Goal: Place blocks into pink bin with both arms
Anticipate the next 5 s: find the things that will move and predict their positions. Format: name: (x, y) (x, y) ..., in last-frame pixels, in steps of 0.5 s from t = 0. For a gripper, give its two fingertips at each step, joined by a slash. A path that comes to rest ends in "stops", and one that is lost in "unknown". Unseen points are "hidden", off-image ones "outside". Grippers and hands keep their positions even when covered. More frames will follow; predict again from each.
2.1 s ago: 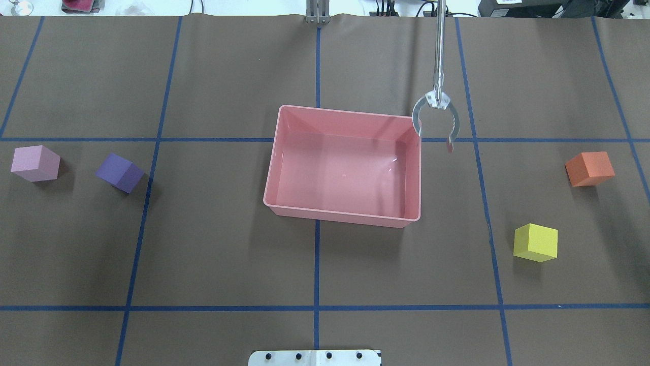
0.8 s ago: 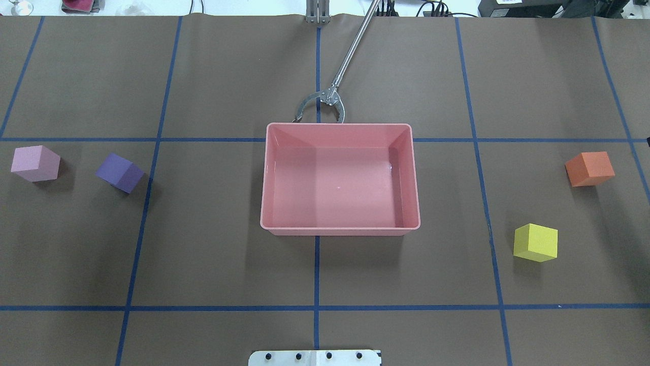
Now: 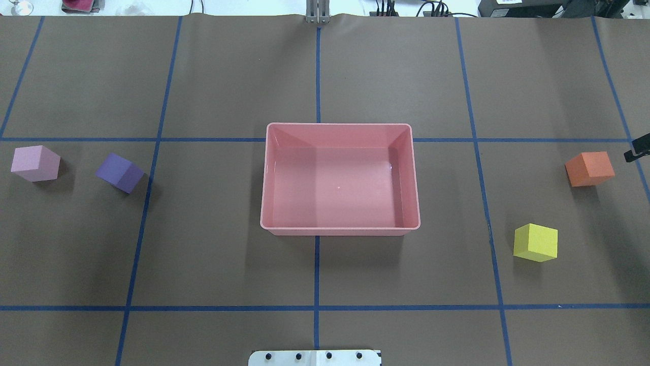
orange block: (590, 169) (590, 169) (590, 169) (590, 169) (590, 169) (587, 165) (551, 148) (451, 149) (391, 172) (377, 183) (375, 189)
robot's left gripper: outside outside outside outside outside outside outside outside outside outside/(30, 149) outside/(38, 154)
robot's right gripper: (627, 159)/outside (610, 170)/(647, 172) (601, 172)/(638, 173) (586, 166)/(622, 166) (578, 170)/(614, 168) (578, 169)/(603, 168) (550, 144)/(575, 148) (434, 141)/(459, 153) (373, 165)/(398, 177) (363, 178)/(388, 188) (360, 170)/(398, 186)

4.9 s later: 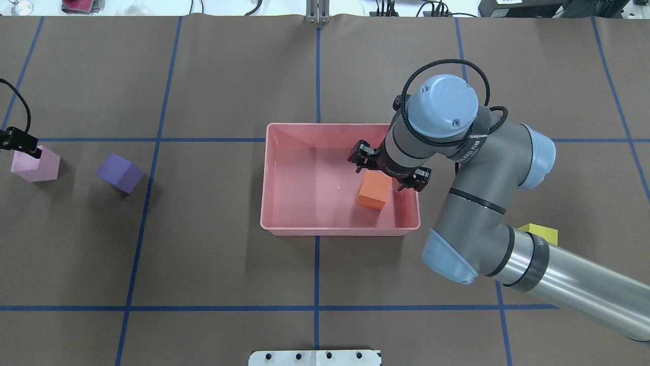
light pink block: (36, 164) (36, 164) (44, 158) (79, 132) (174, 122) (237, 144) (257, 156) (270, 167) (286, 180) (289, 187) (289, 192)
yellow block: (535, 243) hidden (535, 243) (535, 243) (535, 243) (535, 243) (535, 243) (535, 243) (520, 215) (469, 203) (407, 197)
robot's left gripper: outside/(37, 154) (11, 160)/(50, 157) (24, 159)/(53, 157) (58, 131)/(84, 128) (157, 116)/(183, 110) (228, 144)/(253, 137) (242, 152)/(267, 146) (257, 164)/(282, 158) (274, 176)/(298, 171) (282, 185)/(305, 181) (277, 181)/(311, 175)
robot's right gripper: (360, 171)/(398, 187) (364, 165)/(402, 181) (411, 139)/(450, 158) (500, 159)/(541, 175) (534, 182)/(575, 197) (523, 207)/(564, 221) (525, 237)/(566, 249) (521, 241)/(561, 253) (512, 220)/(538, 229) (448, 152)/(475, 166) (383, 167)/(407, 180)

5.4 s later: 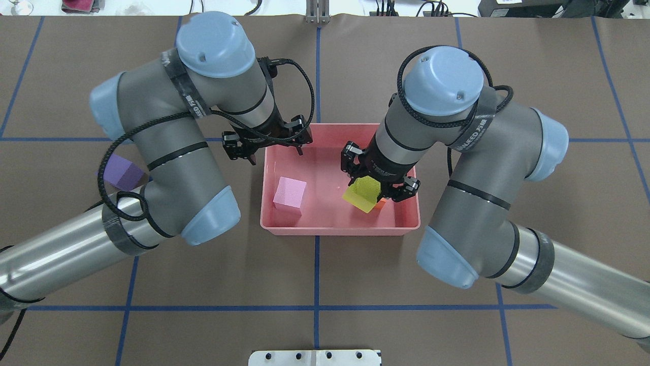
yellow block: (363, 193) (339, 214) (335, 221) (331, 220) stops
purple block: (121, 173) (121, 173) (121, 173) (121, 173) (121, 173) (121, 173) (121, 173) (139, 167) (168, 158) (242, 134) (276, 146)
robot's left gripper: (255, 162)/(298, 154) (159, 158)/(203, 157) (109, 156)/(148, 168) (92, 149)/(126, 167) (88, 152)/(120, 171) (93, 156)/(123, 173) (101, 160)/(131, 175) (112, 162)/(135, 172) (158, 151)/(179, 154) (241, 126)/(266, 122) (302, 149)/(328, 146)
robot's right gripper: (353, 185)/(376, 199) (329, 210)/(351, 222) (326, 217)/(348, 229) (322, 197)/(357, 217) (350, 151)/(388, 178) (411, 122)/(450, 147) (424, 124)/(463, 147) (433, 129)/(473, 150) (461, 134)/(502, 148) (484, 133)/(524, 144) (488, 132)/(529, 142)

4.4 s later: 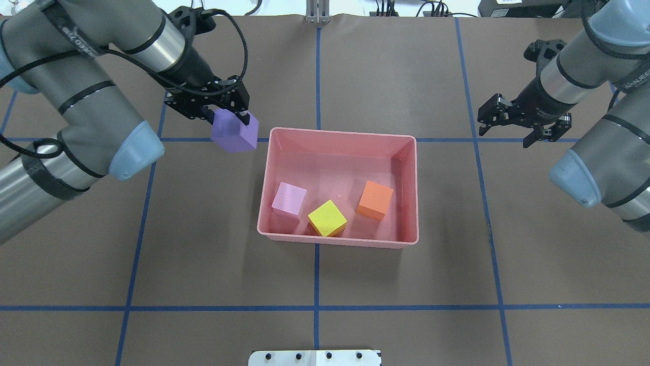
purple block: (235, 131) (269, 143) (304, 156) (325, 164) (332, 167) stops
robot's left gripper: (223, 126)/(248, 123) (298, 146)/(324, 143) (308, 154)/(333, 152) (307, 160)/(335, 158) (295, 144)/(334, 140) (173, 137)/(214, 143) (4, 119)/(44, 134) outside outside outside outside
robot's right gripper: (481, 134)/(522, 144) (488, 133)/(529, 142) (488, 132)/(529, 141) (488, 132)/(528, 141) (496, 125)/(536, 134) (545, 111)/(587, 118) (601, 122)/(644, 123) (619, 130)/outside (643, 134)/outside outside outside

